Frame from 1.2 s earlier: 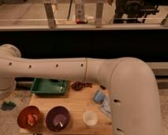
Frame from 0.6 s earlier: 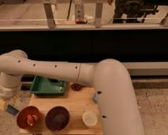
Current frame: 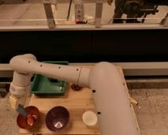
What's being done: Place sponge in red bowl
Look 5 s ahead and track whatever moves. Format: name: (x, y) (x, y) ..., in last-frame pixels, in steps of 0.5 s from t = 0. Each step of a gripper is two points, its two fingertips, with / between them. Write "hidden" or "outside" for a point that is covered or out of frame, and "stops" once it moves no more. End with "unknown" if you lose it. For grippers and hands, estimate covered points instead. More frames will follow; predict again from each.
blue sponge: (23, 111) (27, 112) (31, 112) (33, 111) stops
small red toy: (32, 120) (32, 120) (30, 120) (29, 122) stops
robot's right gripper: (21, 106)/(12, 112) (31, 104)/(12, 116) (32, 104)/(13, 116) (28, 102)/(8, 115) stops

